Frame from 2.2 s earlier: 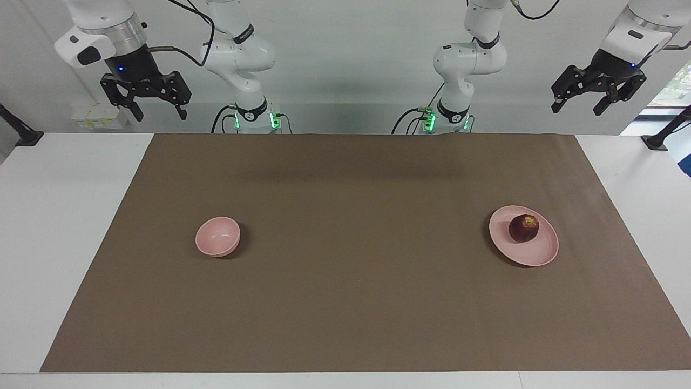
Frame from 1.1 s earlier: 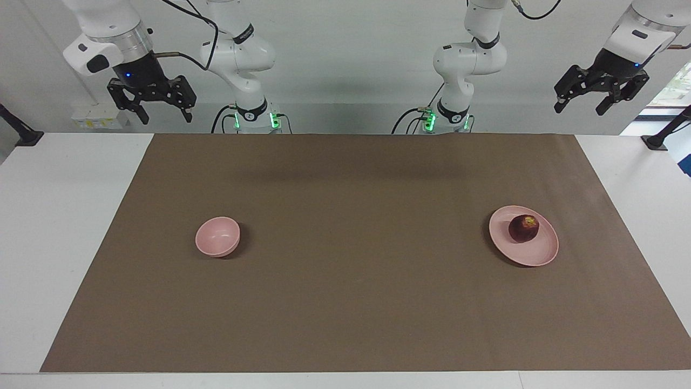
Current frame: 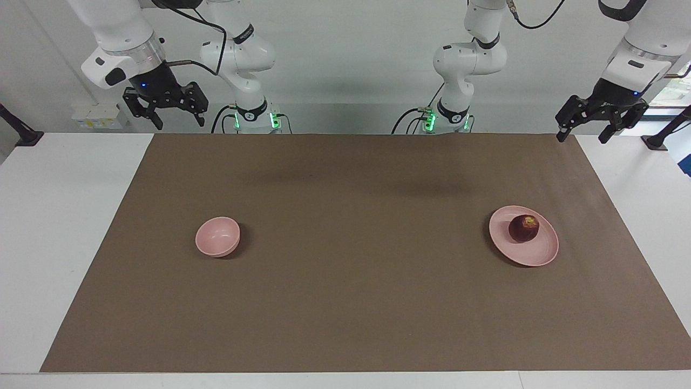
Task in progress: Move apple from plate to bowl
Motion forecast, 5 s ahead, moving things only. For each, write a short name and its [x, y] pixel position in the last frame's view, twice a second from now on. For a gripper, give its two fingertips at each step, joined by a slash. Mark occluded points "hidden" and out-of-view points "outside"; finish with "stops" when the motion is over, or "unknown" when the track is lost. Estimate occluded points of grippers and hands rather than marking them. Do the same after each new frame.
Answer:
dark red apple: [524, 228] [524, 228] [524, 228] [524, 228] [524, 228] [524, 228] [525, 228] [506, 215] [451, 202] [387, 190] [344, 171]
robot's left gripper: [562, 140]/[601, 140] [553, 161]/[590, 161] [543, 182]/[578, 183] [535, 210]/[568, 210] [522, 225]/[552, 224] [517, 231]/[547, 231] [518, 231]/[540, 231] [509, 220]/[531, 221] [437, 197]/[457, 200] [379, 189]/[397, 193] [338, 165]/[356, 177]
robot's right gripper: [162, 126]/[200, 124] [173, 134]/[211, 130] [189, 150]/[226, 145] [208, 166]/[243, 160] [223, 174]/[257, 168] [230, 176]/[263, 170] [236, 176]/[268, 169] [246, 175]/[277, 167] [255, 173]/[280, 162] [270, 166]/[287, 151] [276, 154]/[287, 137]

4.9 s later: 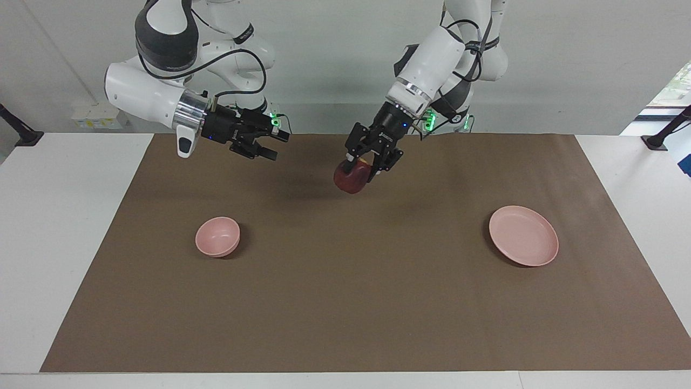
dark red apple: [352, 176] [322, 153] [309, 141] [308, 139] [308, 139] [309, 140] [308, 142] [303, 145] [284, 145] [252, 168] [223, 198]
robot's left gripper: [346, 172]/[365, 181] [312, 141]/[331, 157] [300, 130]/[319, 148] [300, 130]/[319, 148] [299, 130]/[318, 148] [300, 131]/[319, 148] [301, 132]/[320, 149] [298, 130]/[320, 149] [298, 127]/[325, 145] [340, 158]/[368, 168] [400, 183]/[433, 187]
robot's right gripper: [277, 156]/[288, 139] [270, 153]/[275, 140] [269, 148]/[270, 144] [279, 147]/[283, 143] [291, 146]/[298, 141] [298, 151]/[306, 146] [300, 151]/[307, 148] [299, 153]/[306, 149] [275, 155]/[281, 152] [244, 172]/[253, 170] [201, 215]/[221, 214]

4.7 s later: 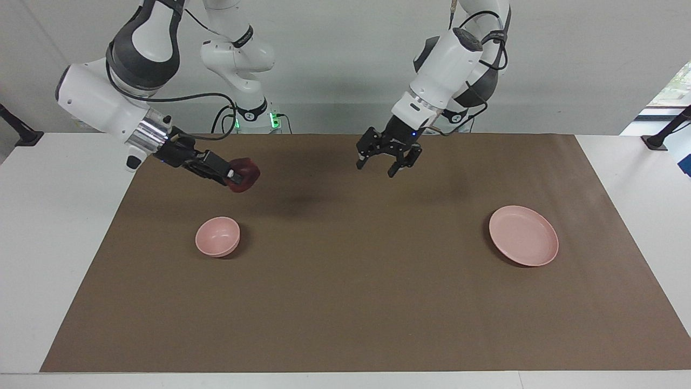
dark red apple: [242, 175] [214, 207] [211, 227] [214, 231] [214, 236] stops
robot's left gripper: [358, 167]/[387, 175] [418, 187]/[452, 191] [480, 177]/[520, 182] [537, 142]/[581, 147] [539, 134]/[580, 140] [533, 131]/[574, 137] [538, 131]/[580, 136] stops
robot's right gripper: [229, 182]/[241, 181] [192, 222]/[214, 221] [198, 233]/[222, 232] [199, 235]/[222, 233] [201, 238]/[224, 237] [192, 238]/[223, 237] [169, 205]/[204, 206] [146, 142]/[185, 144] [142, 109]/[181, 111] stops

